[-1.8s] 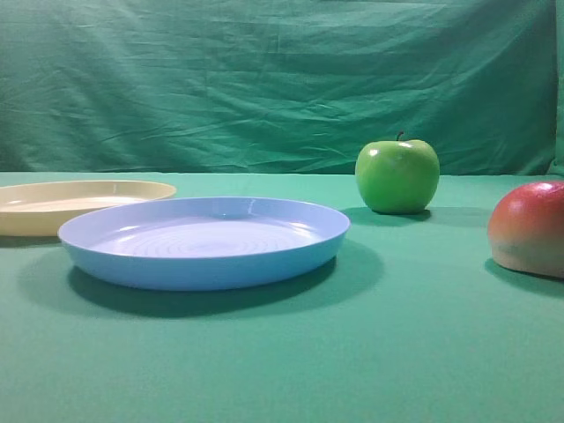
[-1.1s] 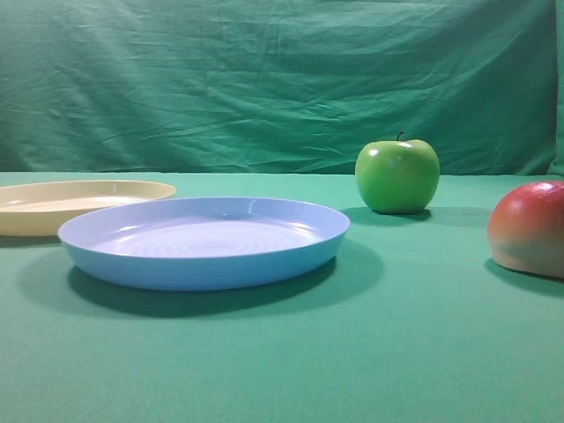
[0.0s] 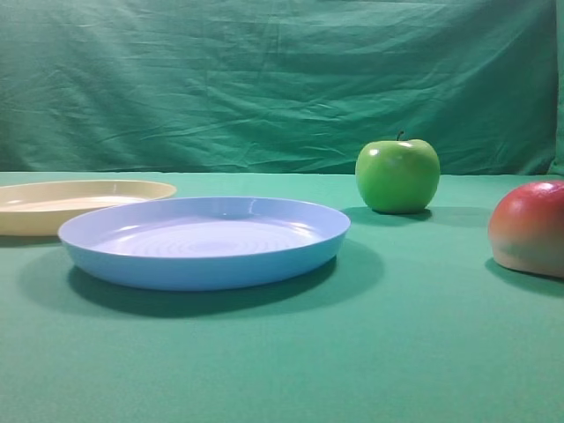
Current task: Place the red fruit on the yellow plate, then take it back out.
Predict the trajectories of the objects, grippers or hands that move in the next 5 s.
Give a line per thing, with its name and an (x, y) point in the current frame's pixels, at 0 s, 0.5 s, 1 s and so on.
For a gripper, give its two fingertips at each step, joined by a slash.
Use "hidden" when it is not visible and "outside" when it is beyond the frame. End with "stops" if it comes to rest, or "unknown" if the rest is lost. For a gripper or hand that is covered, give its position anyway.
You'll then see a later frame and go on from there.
red fruit: (545, 229) (545, 229) (545, 229) (545, 229) (546, 227) (548, 225) (522, 203) (404, 118) (287, 33) (144, 86) (88, 159)
black robot gripper: outside outside outside outside outside outside (501, 224)/(537, 203) (383, 131)/(426, 114) (265, 38)/(314, 25) (122, 92)/(170, 78) (57, 164)/(123, 148)

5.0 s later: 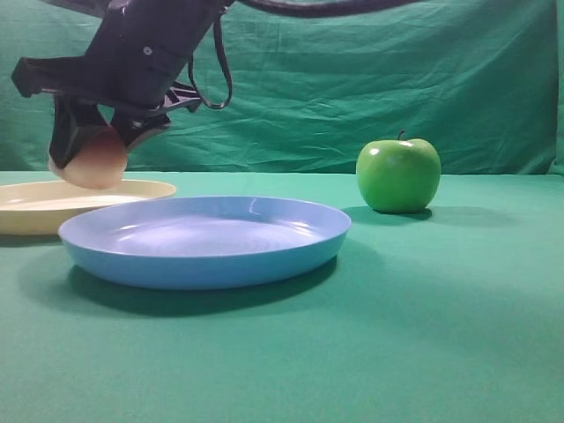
red fruit: (89, 157) (83, 186) stops
black robot gripper: (59, 167)/(123, 150) (30, 130)/(127, 131) outside outside outside outside outside outside outside outside outside

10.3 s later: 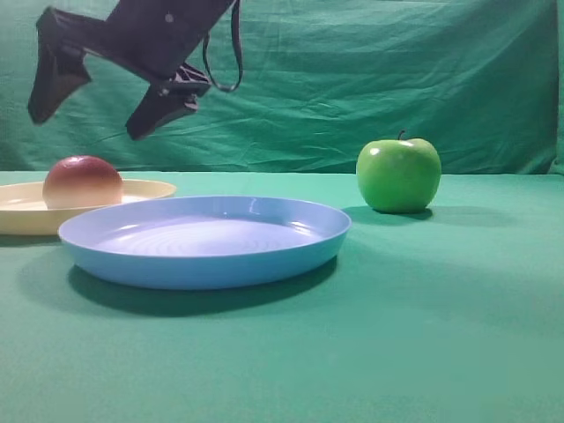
red fruit: (83, 186) (99, 139) (115, 93) (123, 67) hidden (500, 28) (562, 145) hidden hidden hidden hidden
black robot gripper: (37, 123)/(133, 138) (61, 106)/(141, 110) (86, 90)/(150, 81) (100, 81)/(154, 65) outside outside outside (546, 202)/(562, 189) outside outside outside

